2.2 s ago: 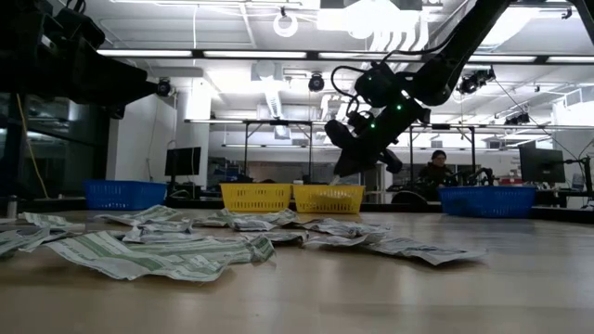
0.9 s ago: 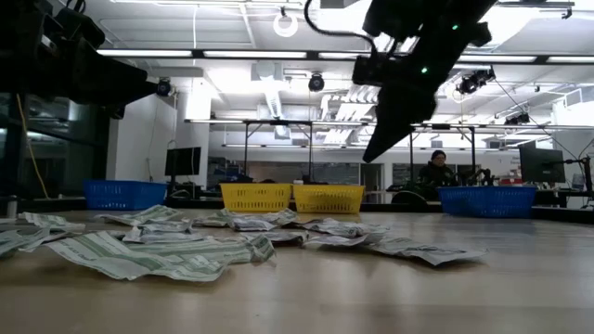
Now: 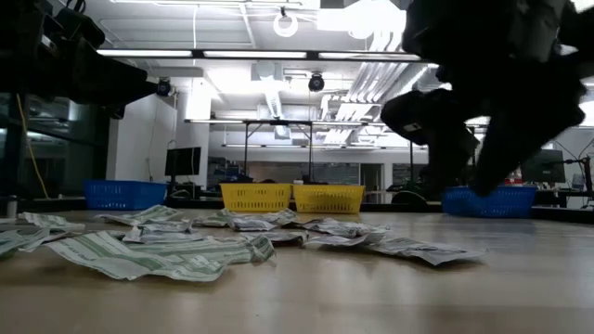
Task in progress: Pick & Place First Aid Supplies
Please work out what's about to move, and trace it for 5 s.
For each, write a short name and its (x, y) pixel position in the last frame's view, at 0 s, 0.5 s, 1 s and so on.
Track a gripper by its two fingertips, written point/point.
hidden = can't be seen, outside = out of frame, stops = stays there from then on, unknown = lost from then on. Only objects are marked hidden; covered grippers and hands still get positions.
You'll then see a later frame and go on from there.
white printed bandage packet: (425, 250) (425, 250) (432, 249) (438, 247) (455, 245) (479, 241) (475, 189) (478, 141) (484, 143) (486, 162) (482, 179)
robot's right gripper: (476, 193)/(438, 195) (489, 233)/(424, 223) (509, 276)/(430, 255) (529, 307)/(477, 290) (512, 298)/(487, 290) (508, 257)/(506, 257) (497, 188)/(496, 188) (491, 135)/(491, 135) (496, 138)/(496, 138) (501, 158)/(501, 158) (492, 181)/(493, 181)

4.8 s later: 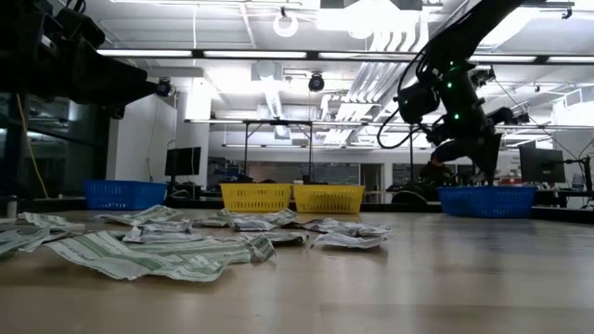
white printed bandage packet: (360, 229) (360, 229) (360, 229) (360, 229) (360, 229) (360, 229) (360, 229) (360, 229) (362, 228) (385, 221) (428, 200)
robot's right gripper: (497, 174)/(497, 173) (489, 184)/(492, 180) (459, 174)/(465, 171) (402, 146)/(402, 151) (380, 130)/(375, 133) (391, 189)/(377, 187) (396, 218)/(376, 213) (396, 231)/(374, 225) (408, 244)/(393, 241) (410, 241)/(410, 241) (457, 198)/(457, 198)

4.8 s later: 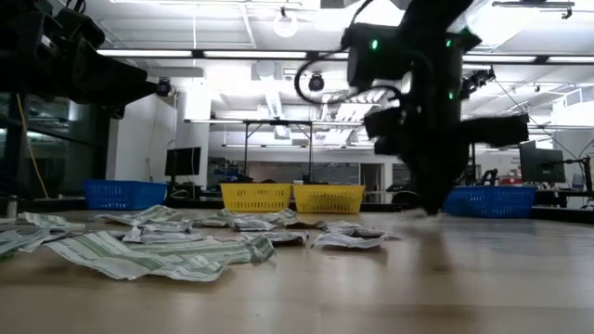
white printed bandage packet: (415, 215) (448, 178) (460, 175) (472, 172) hidden hidden hidden hidden hidden hidden hidden
robot's right gripper: (432, 216)/(432, 216) (467, 176)/(467, 176) (478, 166)/(478, 166) (488, 169)/(488, 169) (501, 177)/(502, 177) (488, 186)/(495, 183) (422, 167)/(424, 169) (377, 181)/(372, 182) (363, 205)/(358, 207) (348, 208)/(342, 207) (341, 216)/(334, 214)

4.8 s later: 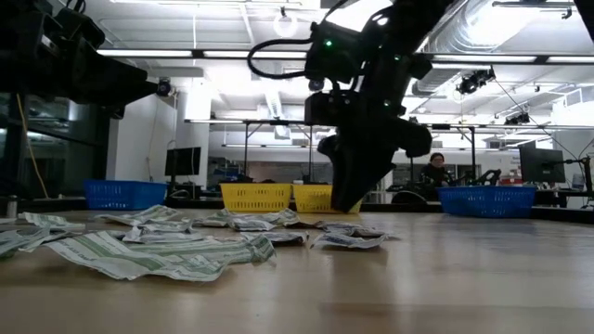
white packet with dark label: (336, 226) (335, 226) (334, 225) (335, 224) (369, 219) (405, 197) (434, 171) (459, 168) (479, 166) hidden hidden
small white square packet: (306, 225) (306, 225) (306, 225) (305, 222) (315, 223) (322, 225) stops
crinkled white packet: (369, 233) (369, 233) (369, 233) (371, 233) (379, 233) (384, 233) stops
robot's right gripper: (343, 212)/(336, 210) (349, 219)/(341, 217) (344, 229)/(337, 226) (346, 232)/(346, 232) (372, 226)/(372, 226) (415, 187)/(415, 187) (451, 163)/(451, 163) (479, 162)/(479, 162) (499, 161)/(499, 161) (497, 186)/(498, 185) (476, 181)/(489, 174)

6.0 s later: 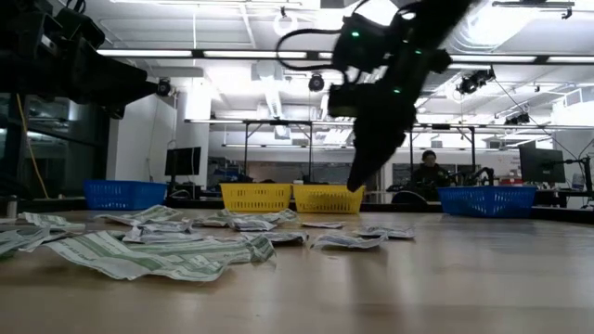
small white square packet: (322, 225) (322, 225) (322, 225) (322, 225) (320, 224) (322, 224) (322, 223) (314, 189) (288, 161) (248, 125) (238, 107)
robot's left gripper: (156, 93)/(145, 82) (156, 93)/(145, 82) (156, 93)/(145, 82) (156, 93)/(145, 82) (156, 93)/(145, 82) (156, 93)/(145, 82) (156, 93)/(145, 82) (156, 93)/(145, 82) (156, 94)/(147, 81) (168, 83)/(165, 68) (193, 90)/(188, 78)
robot's right gripper: (351, 188)/(351, 190) (334, 202)/(337, 202) (339, 218)/(342, 216) (339, 218)/(343, 214) (339, 235)/(343, 233) (344, 241)/(345, 240) (348, 229)/(349, 229) (330, 185)/(331, 185) (303, 153)/(303, 153) (265, 122)/(265, 122) (255, 104)/(255, 104)

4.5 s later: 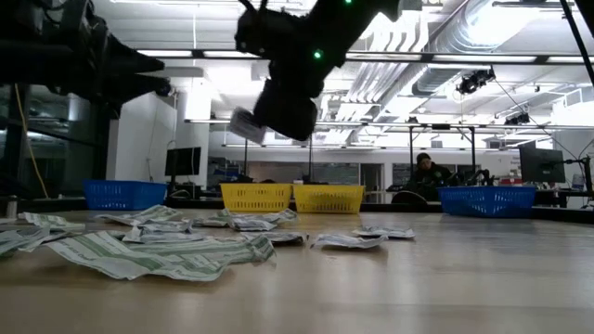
small white square packet: (248, 125) (238, 107) (238, 107) (238, 107) (238, 109) (225, 122) (194, 148) (164, 163) (139, 167) hidden hidden
robot's left gripper: (168, 83)/(165, 68) (193, 90)/(188, 78) (229, 100)/(226, 90) (240, 105)/(240, 100) (239, 105)/(239, 105) (229, 120)/(229, 120) (198, 142)/(198, 142) (164, 155)/(164, 155) (139, 153)/(139, 153) (131, 166)/(131, 166) (129, 165)/(142, 168)
robot's right gripper: (265, 122)/(265, 122) (255, 104)/(255, 104) (257, 101)/(257, 101) (257, 102)/(257, 102) (257, 102)/(257, 102) (278, 96)/(287, 82) (316, 122)/(325, 108) (324, 130)/(334, 116) (324, 131)/(334, 118) (321, 133)/(331, 120) (321, 134)/(330, 122)

